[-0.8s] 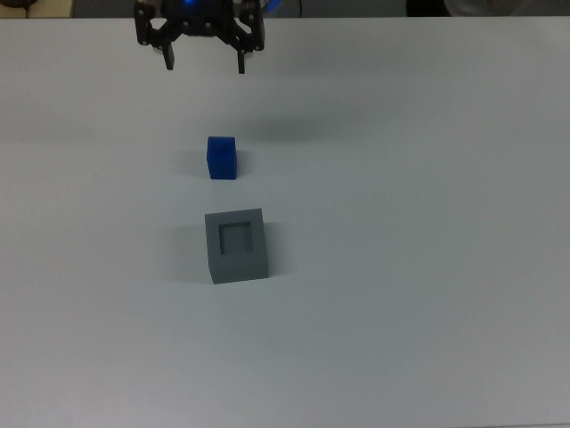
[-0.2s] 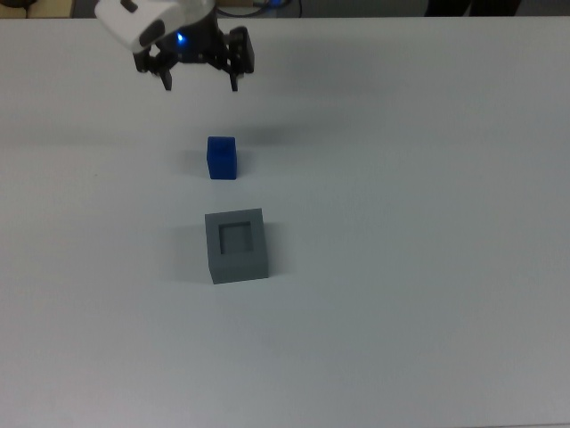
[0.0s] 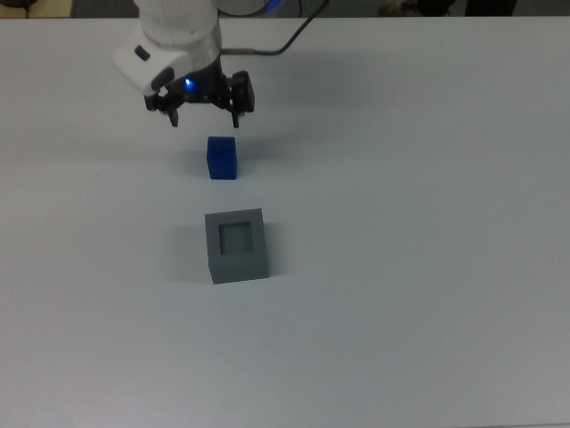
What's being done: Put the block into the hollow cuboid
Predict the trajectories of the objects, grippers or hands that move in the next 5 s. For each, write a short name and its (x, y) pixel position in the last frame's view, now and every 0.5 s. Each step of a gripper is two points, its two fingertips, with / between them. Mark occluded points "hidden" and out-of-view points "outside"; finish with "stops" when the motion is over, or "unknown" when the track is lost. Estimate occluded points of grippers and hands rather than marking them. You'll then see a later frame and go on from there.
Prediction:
blue block: (222, 158) (222, 158) (221, 155) (213, 148) (210, 185) (228, 221) (239, 229) (237, 216) (230, 210) (229, 213) (237, 213)
gray hollow cuboid: (237, 246) (237, 246) (237, 246) (237, 246) (237, 246) (237, 246) (237, 245) (237, 236) (237, 230) (237, 231) (244, 231)
gripper: (179, 122)/(235, 123) (193, 152)/(244, 151) (209, 158)/(243, 157) (198, 136)/(229, 135) (195, 184)/(228, 182) (207, 234)/(239, 231) (226, 235)/(257, 230) (222, 207)/(253, 202) (215, 207)/(246, 202) (212, 211)/(243, 206) (221, 211)/(251, 205)

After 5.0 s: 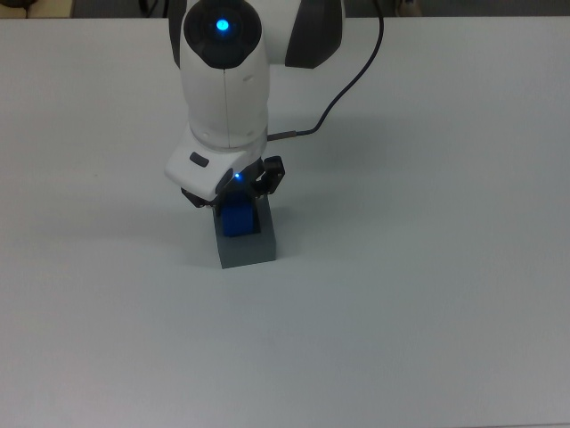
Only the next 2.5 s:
blue block: (237, 213) (246, 212) (250, 210) (252, 209) (252, 216) (252, 216)
gripper: (221, 211)/(251, 205) (230, 210)/(260, 204) (235, 208)/(265, 201) (236, 205)/(266, 200) (237, 214)/(267, 209) (228, 210)/(277, 204)

